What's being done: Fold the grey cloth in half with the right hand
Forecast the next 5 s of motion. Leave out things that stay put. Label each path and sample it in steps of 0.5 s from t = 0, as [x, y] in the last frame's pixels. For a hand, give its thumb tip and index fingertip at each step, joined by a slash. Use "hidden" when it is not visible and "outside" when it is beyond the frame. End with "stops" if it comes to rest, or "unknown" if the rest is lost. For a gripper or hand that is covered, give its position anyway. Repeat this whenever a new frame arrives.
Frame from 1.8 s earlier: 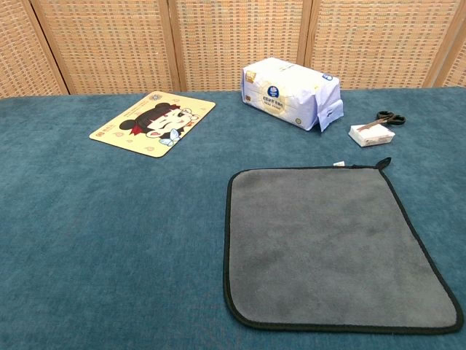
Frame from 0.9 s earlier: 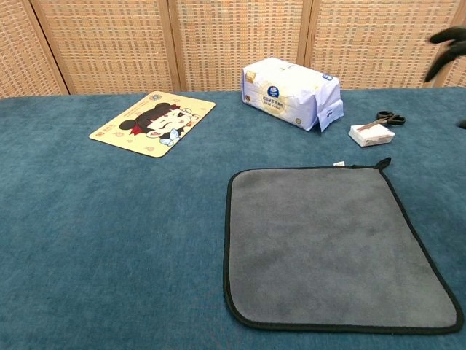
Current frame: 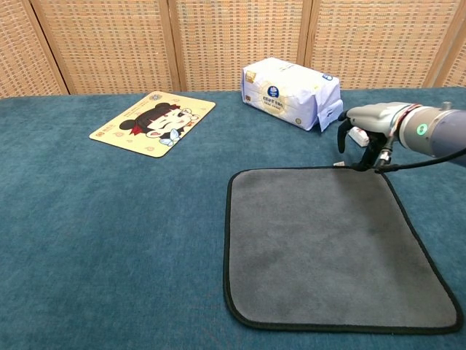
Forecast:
grey and green cloth: [331, 252] [331, 252] [331, 252] [331, 252] [331, 250] [330, 252] [330, 260] [331, 268] [333, 274] [336, 278] [337, 280]
silver and black robot hand: [355, 168]/[341, 152] [349, 171]/[340, 161] [342, 174]/[337, 166] [337, 176]/[333, 168] [341, 174]/[337, 165] [355, 183]/[350, 174] [373, 219]/[365, 209] [393, 260]/[383, 250] [407, 284]/[397, 275] [414, 304]/[404, 295] [420, 314]/[409, 305]

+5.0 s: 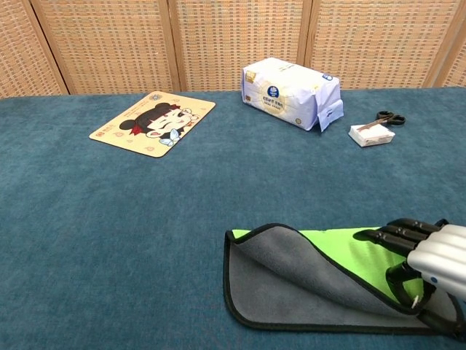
silver and black robot hand: [420, 314]/[409, 305] [419, 292]/[356, 216] [375, 258]/[311, 181] [311, 238]/[277, 199] [283, 241]/[266, 219] [280, 248]/[271, 229] [273, 265]/[265, 246] [255, 297]/[230, 256] [256, 302]/[202, 224] [299, 259]/[233, 176] [446, 181]/[392, 90]

